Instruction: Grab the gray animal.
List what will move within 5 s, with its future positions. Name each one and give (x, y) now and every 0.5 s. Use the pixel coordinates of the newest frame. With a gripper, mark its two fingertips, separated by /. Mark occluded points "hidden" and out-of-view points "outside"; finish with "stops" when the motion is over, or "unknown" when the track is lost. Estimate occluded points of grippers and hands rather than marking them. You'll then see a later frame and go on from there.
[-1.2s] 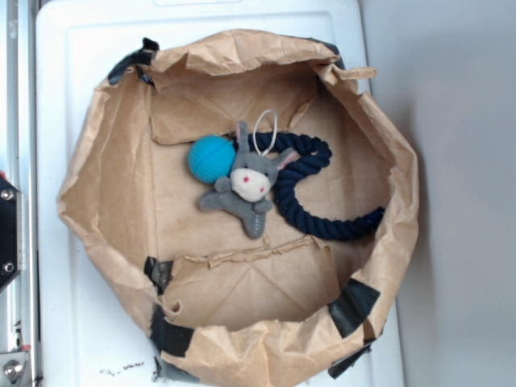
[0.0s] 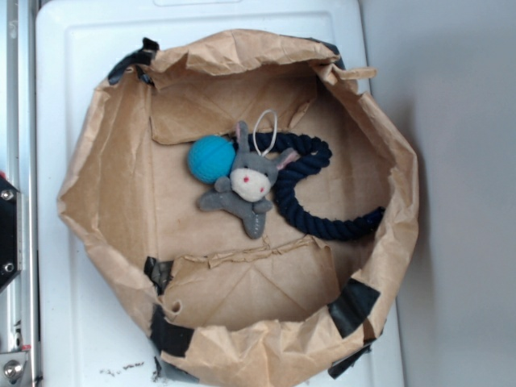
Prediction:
blue ball: (211, 159) hidden hidden hidden hidden (211, 159) (211, 159) (210, 160) (204, 165) (203, 169) (204, 173)
black robot gripper: outside (179, 153)/(177, 222) (270, 179)/(266, 238) (274, 178)/(270, 236) (278, 177)/(274, 234) (286, 119)/(279, 175) (282, 105)/(275, 159) (251, 135)/(246, 183) (231, 153)/(227, 191) (236, 159)/(233, 180) (266, 112)/(263, 133)

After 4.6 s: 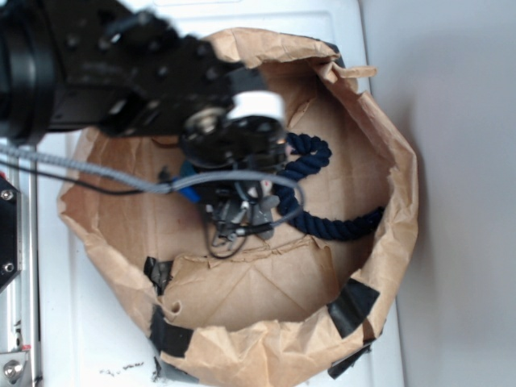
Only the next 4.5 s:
gray plush donkey: (249, 184) (247, 187) (247, 188) (247, 188) (247, 188) (243, 187) (245, 188) (244, 196) (241, 189) (241, 148)
blue ball: (203, 171) (204, 174) (204, 174) (204, 174) (204, 174) (202, 173) (203, 173) (197, 179) (192, 181) (190, 180)
black robot gripper: (240, 158)/(237, 179) (272, 100)/(269, 122) (288, 56)/(285, 82) (305, 93)/(298, 145) (298, 128)/(288, 180) (279, 149)/(267, 196) (271, 161)/(263, 193) (270, 170)/(264, 195) (273, 151)/(268, 178) (278, 96)/(274, 124)

